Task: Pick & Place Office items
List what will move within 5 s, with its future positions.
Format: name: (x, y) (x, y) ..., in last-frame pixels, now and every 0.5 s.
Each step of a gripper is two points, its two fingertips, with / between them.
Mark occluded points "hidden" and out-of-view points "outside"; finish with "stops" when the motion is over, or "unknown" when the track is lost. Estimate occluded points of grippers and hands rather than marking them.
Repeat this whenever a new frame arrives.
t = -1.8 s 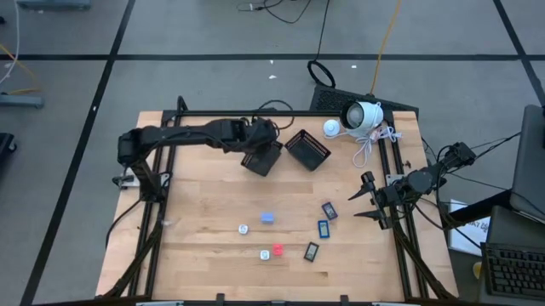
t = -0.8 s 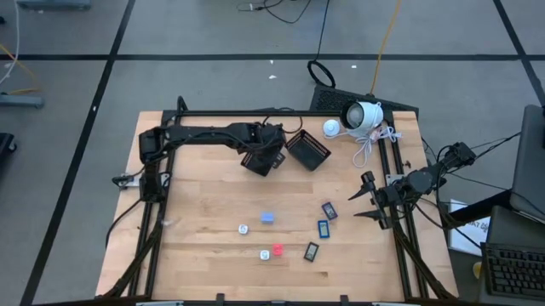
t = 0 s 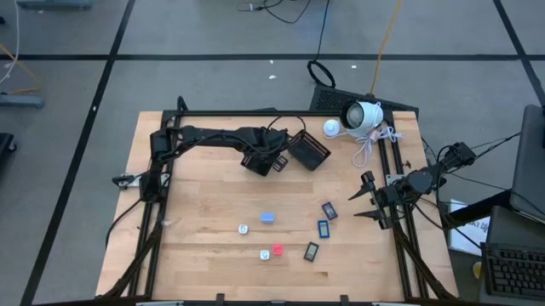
robot's left gripper: (268, 150)/(272, 154) (269, 148)/(276, 155) (270, 146)/(276, 154) (268, 142)/(274, 149) (276, 171)/(276, 179) (267, 235)/(263, 244) (250, 256)/(251, 263) (226, 255)/(230, 261) (236, 243)/(243, 251) (229, 233)/(232, 245) (239, 223)/(238, 234)

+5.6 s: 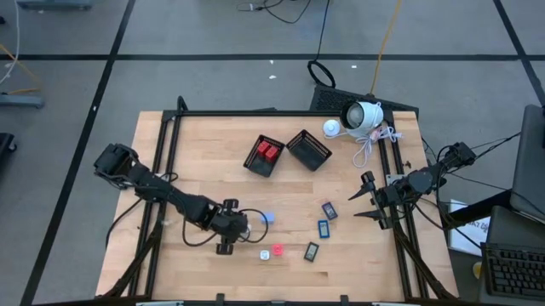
robot's left gripper: (242, 226)/(241, 236) (245, 219)/(244, 234) (251, 220)/(247, 235) (253, 220)/(250, 235) (253, 220)/(250, 234) (250, 215)/(249, 222) (259, 165)/(261, 172) (256, 153)/(259, 159) (256, 156)/(259, 162) (256, 161)/(260, 167) (258, 161)/(263, 168)

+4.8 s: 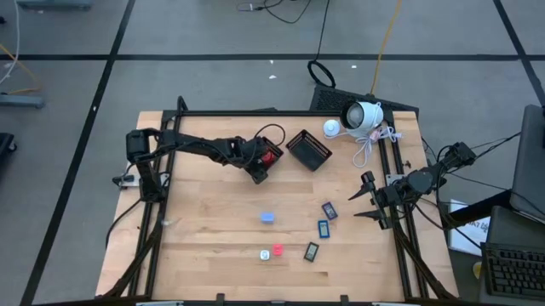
robot's left gripper: (258, 161)/(262, 168) (259, 157)/(263, 164) (264, 162)/(266, 170) (272, 214)/(268, 225) (265, 210)/(263, 228) (272, 211)/(270, 229) (267, 209)/(266, 224) (255, 180)/(254, 196) (253, 171)/(255, 185) (262, 175)/(265, 188) (260, 220)/(251, 230)

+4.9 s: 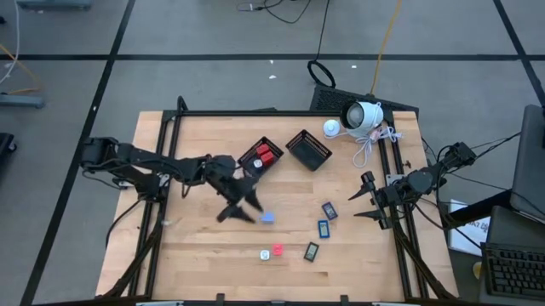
robot's left gripper: (263, 213)/(255, 224) (261, 223)/(253, 231) (259, 231)/(251, 238) (267, 212)/(265, 221) (270, 211)/(268, 226) (272, 214)/(271, 227) (273, 211)/(272, 222) stops

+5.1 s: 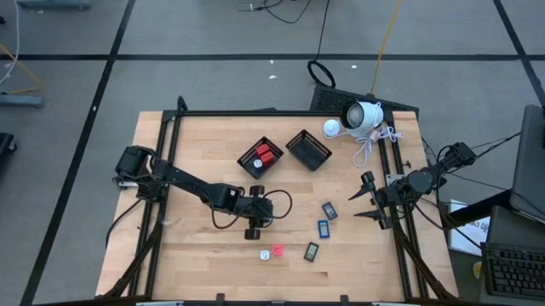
light blue block: hidden hidden hidden (267, 204) (260, 200) (240, 246) (247, 235) (251, 199) (245, 173) (246, 160) (246, 147)
robot's left gripper: (270, 212)/(269, 220) (270, 211)/(269, 221) (271, 211)/(270, 218) (266, 195)/(266, 203) (260, 195)/(260, 203) (239, 247)/(230, 253) (253, 228)/(249, 235) (250, 190)/(252, 197) (244, 169)/(247, 176) (240, 149)/(245, 155) (246, 143)/(249, 149)

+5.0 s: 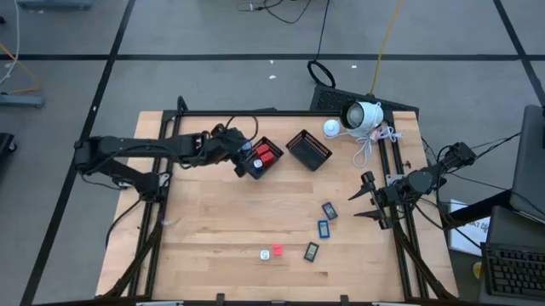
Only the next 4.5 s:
light blue block: (246, 147) (250, 149) (255, 151) (258, 152) (258, 152) hidden hidden hidden hidden (253, 157)
robot's left gripper: (246, 143)/(249, 149) (250, 146)/(253, 151) (254, 150)/(257, 155) (256, 150)/(259, 155) (256, 150)/(260, 155) (255, 148)/(259, 154) (255, 150)/(259, 155) (253, 153)/(257, 158) (253, 150)/(260, 159) (252, 139)/(260, 151)

